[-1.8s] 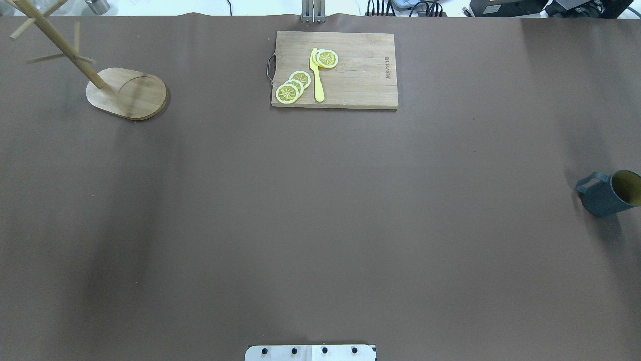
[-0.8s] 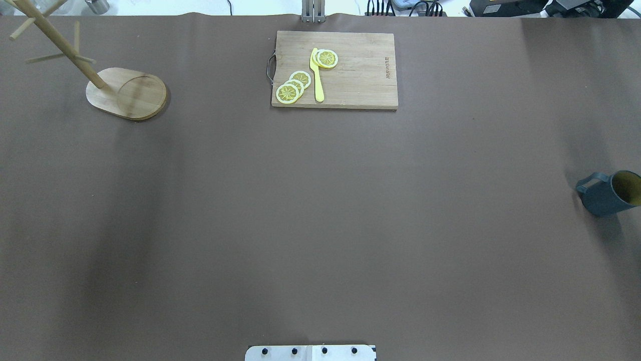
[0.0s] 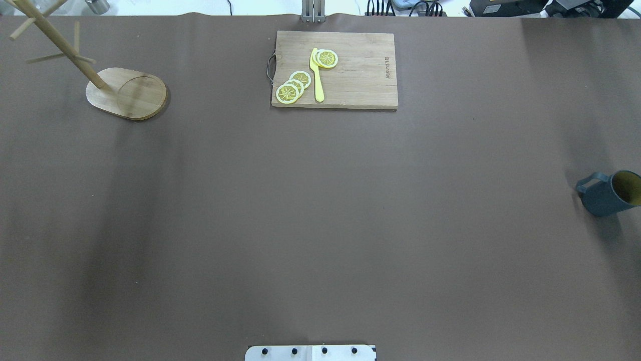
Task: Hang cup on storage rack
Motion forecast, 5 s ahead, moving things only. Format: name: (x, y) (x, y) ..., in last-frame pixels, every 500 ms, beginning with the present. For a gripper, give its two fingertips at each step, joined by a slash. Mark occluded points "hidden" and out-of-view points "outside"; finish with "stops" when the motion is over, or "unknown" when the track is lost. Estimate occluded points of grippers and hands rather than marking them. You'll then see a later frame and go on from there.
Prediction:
blue mug: (612, 194) (612, 194) (612, 194) (612, 194) (612, 194) (612, 194) (612, 194) (612, 194) (611, 179) (609, 146) (586, 123)
robot's right gripper: outside outside outside outside outside (635, 177)/outside (627, 185)/outside (630, 189)/outside (622, 200)/(629, 211) (631, 177)/(632, 179) (618, 122)/(620, 124)

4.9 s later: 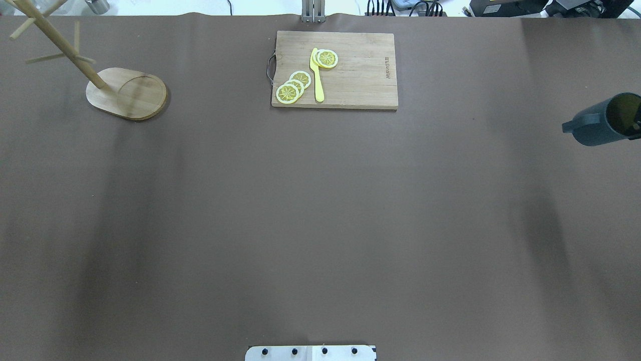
blue mug: (607, 120) (500, 133) (393, 146) (342, 161) (304, 176) (295, 181) (297, 185) stops
robot's left gripper: outside outside outside outside outside outside outside outside outside outside outside/(25, 106)
robot's right gripper: (629, 134)/(631, 135) (524, 112)/(526, 113) (418, 142)/(420, 142) (347, 149)/(349, 149) (326, 172)/(328, 172) (316, 178)/(318, 178) (319, 182)/(321, 183) (314, 183)/(323, 185) (303, 161)/(340, 171) (346, 134)/(385, 146) (416, 123)/(456, 131)

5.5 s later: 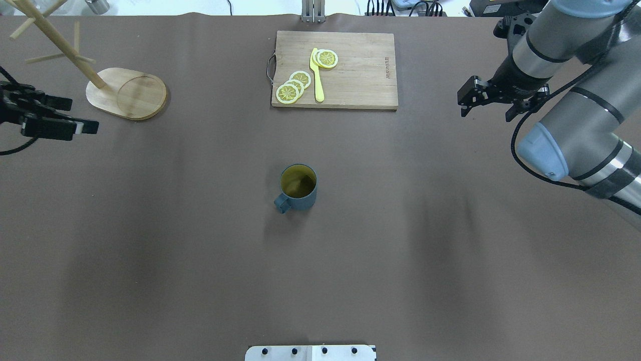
blue mug: (297, 188) (297, 188) (297, 188) (297, 188) (297, 188) (299, 188) (298, 179) (262, 112) (226, 45) hidden hidden
robot's left gripper: (73, 106)/(97, 128) (152, 136)/(181, 158) (221, 174)/(251, 194) (242, 190)/(272, 210) (260, 194)/(290, 213) (273, 199)/(298, 214) (290, 201)/(298, 205) (285, 152)/(293, 155) (215, 50)/(223, 49) outside outside
robot's right gripper: (462, 114)/(503, 118) (499, 109)/(540, 110) (493, 109)/(533, 109) (484, 109)/(523, 109) (481, 106)/(519, 106) (478, 104)/(517, 104) (478, 105)/(516, 105) (477, 104)/(515, 104) (474, 104)/(513, 104) (472, 102)/(510, 102) (469, 100)/(507, 100)

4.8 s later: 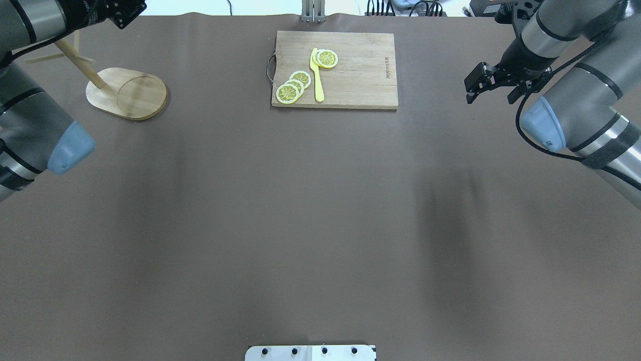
blue mug: hidden hidden hidden hidden (88, 0) (90, 2) (86, 0) (85, 0) (93, 2) (101, 4) hidden
robot's left gripper: outside outside outside outside outside (90, 4)/outside (83, 6)/outside (82, 5)/outside (92, 11)/(82, 3) (101, 14)/(91, 7) (97, 5)/outside

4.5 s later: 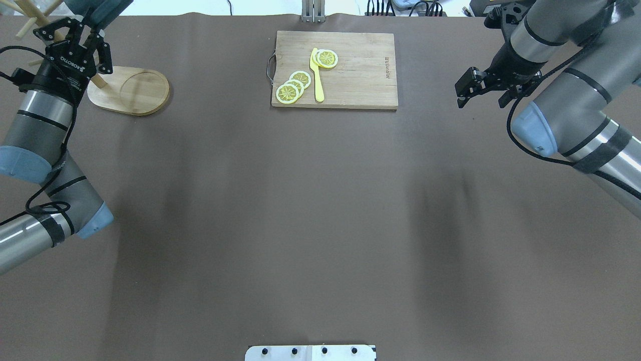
blue mug: (101, 4) hidden hidden hidden hidden hidden (84, 0) (83, 0) (86, 2) (81, 4) (80, 8)
robot's left gripper: (100, 14)/(91, 7) (97, 6)/outside outside outside outside outside outside (86, 1)/outside (84, 8)/(75, 1) (77, 13)/(67, 5) (78, 21)/(68, 13)

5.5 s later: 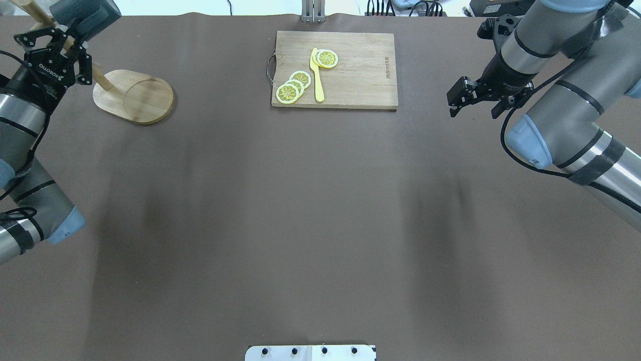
robot's left gripper: (86, 27)/(77, 20) (90, 32)/(81, 24) (86, 28)/(77, 20) (81, 25)/(71, 17) (88, 37)/(57, 10) (84, 41)/(40, 6) (44, 51)/outside outside outside outside outside
robot's right gripper: (454, 114)/(492, 115) (454, 114)/(492, 115) (453, 115)/(491, 116) (453, 115)/(491, 116) (453, 115)/(491, 116) (452, 116)/(490, 117) (452, 115)/(490, 116) (450, 115)/(488, 116) (465, 110)/(503, 112) (518, 91)/(558, 94) (594, 91)/(637, 92)

